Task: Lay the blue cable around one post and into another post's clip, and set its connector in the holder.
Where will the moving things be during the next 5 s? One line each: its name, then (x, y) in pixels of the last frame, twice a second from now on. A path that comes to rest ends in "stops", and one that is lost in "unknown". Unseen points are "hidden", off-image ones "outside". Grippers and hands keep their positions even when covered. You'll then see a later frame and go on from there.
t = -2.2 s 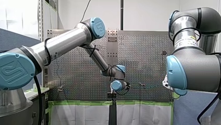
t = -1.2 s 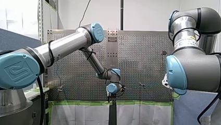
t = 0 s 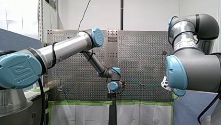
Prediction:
robot's left gripper: (124, 84) (123, 84) (122, 83) (121, 82) (122, 83) (127, 84) (135, 83) (139, 85) (136, 84) (134, 83) (133, 83)
robot's right gripper: (171, 85) (171, 82) (171, 80) (171, 81) (170, 81) (169, 81) (168, 81) stops

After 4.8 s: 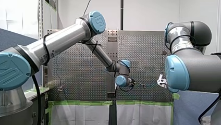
robot's left gripper: (133, 83) (133, 83) (130, 84) (127, 76) (125, 69) (122, 64) (118, 60) (113, 57) (109, 60) (102, 64) (96, 69)

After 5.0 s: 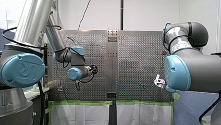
blue cable with connector: (99, 70) (99, 70) (99, 70) (99, 70) (99, 73) (100, 72) (102, 67) (103, 65) stops
robot's left gripper: (96, 69) (92, 76) (89, 79) (91, 76) (91, 76) (91, 77) (91, 77) (91, 78) (91, 78) stops
robot's right gripper: (163, 83) (163, 83) (163, 83) (163, 82) (160, 78) (151, 73) (151, 65) (154, 56) (158, 55) (160, 53) (162, 54)

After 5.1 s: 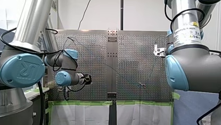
robot's right gripper: (162, 54) (165, 53) (167, 52) (168, 55) (166, 54) (166, 53) (166, 53) (166, 53) stops

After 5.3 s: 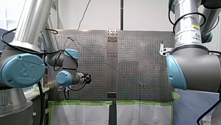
robot's right gripper: (164, 53) (164, 53) (164, 53) (164, 53) (164, 53) (165, 53) (166, 53) (168, 53) (172, 54) (175, 55) (171, 54)

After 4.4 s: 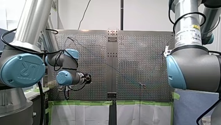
robot's left gripper: (90, 79) (91, 79) (91, 80) (91, 78) (90, 73) (88, 72) (86, 72) (84, 72) stops
robot's right gripper: (175, 56) (173, 53) (164, 59) (152, 62) (139, 63) (130, 68) (121, 70) (118, 72) (120, 73) stops

